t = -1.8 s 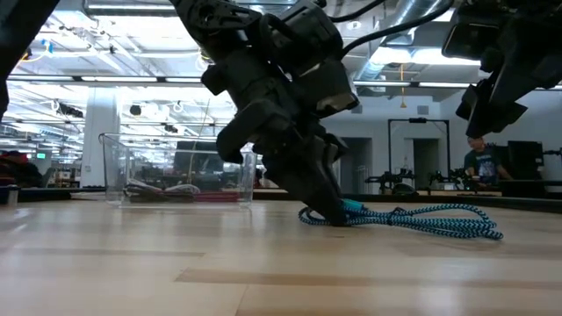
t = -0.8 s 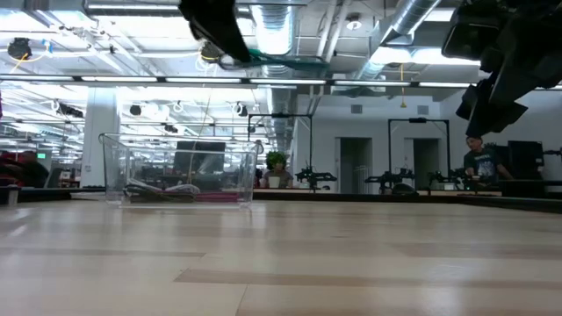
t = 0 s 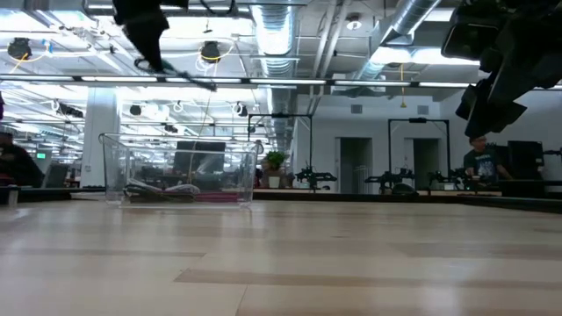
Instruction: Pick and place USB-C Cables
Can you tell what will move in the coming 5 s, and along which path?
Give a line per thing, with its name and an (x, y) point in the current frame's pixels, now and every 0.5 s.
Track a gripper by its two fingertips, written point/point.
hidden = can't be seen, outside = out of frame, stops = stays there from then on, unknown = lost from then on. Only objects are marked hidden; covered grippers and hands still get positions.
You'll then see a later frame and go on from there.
teal and black braided USB-C cable: (175, 75) (176, 119) (191, 138) (200, 144) (198, 151) (197, 158) (196, 165) (194, 174) (193, 181) (193, 186) (189, 195)
robot's left gripper: (159, 68)/(159, 68) (155, 116)/(155, 116) (168, 132)/(168, 132) (187, 133)/(187, 133) (164, 156)/(164, 156) (179, 153)/(179, 153) (184, 158)/(184, 158) (177, 167)/(177, 167) (172, 175)/(172, 175) (181, 172)/(182, 170) (193, 144)/(198, 137)

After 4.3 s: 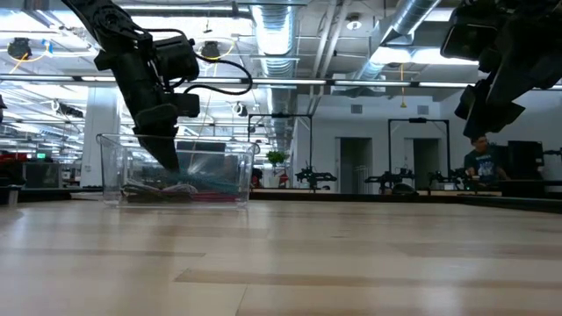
teal and black braided USB-C cable: (194, 183) (190, 191) (188, 197) stops
robot's left gripper: (177, 173)/(177, 173) (186, 163)/(189, 159) (212, 80)/(216, 66) outside outside outside (163, 35)/(157, 10) (154, 17)/outside (147, 49)/(135, 20) (139, 65)/(125, 37) (140, 69)/(126, 42)
robot's right gripper: (491, 106)/(469, 135) (491, 106)/(469, 135) (465, 80)/(447, 114) outside outside outside outside outside/(453, 13) outside/(452, 24) (452, 34)/(438, 62) (448, 62)/(436, 87)

